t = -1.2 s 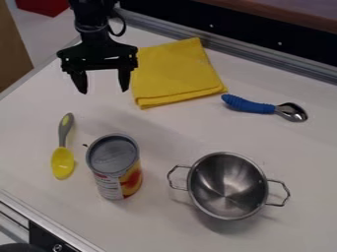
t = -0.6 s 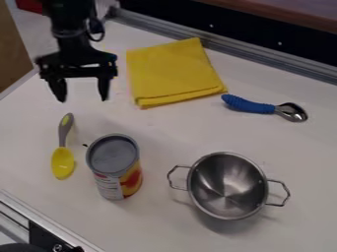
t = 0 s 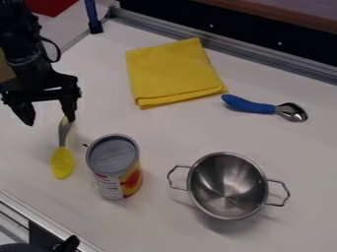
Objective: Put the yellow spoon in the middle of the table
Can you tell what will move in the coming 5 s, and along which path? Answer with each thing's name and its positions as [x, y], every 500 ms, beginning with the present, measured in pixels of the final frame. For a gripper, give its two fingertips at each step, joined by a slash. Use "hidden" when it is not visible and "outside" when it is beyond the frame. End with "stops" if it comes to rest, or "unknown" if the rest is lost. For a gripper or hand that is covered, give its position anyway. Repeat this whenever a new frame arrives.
yellow spoon with grey handle: [63, 147] [62, 147] [59, 146] [54, 138] [54, 95] [105, 75] [177, 84] [212, 102] [225, 120] [238, 137] [240, 141]
black robot gripper: [30, 126]/[71, 122] [42, 141]/[79, 136] [45, 138]/[71, 135] [46, 130]/[63, 128] [46, 89]/[64, 88] [101, 67]/[118, 68] [177, 73]/[193, 77] [213, 89]/[227, 97] [226, 105]/[239, 116] [239, 121]/[251, 136] [238, 114]/[258, 133]

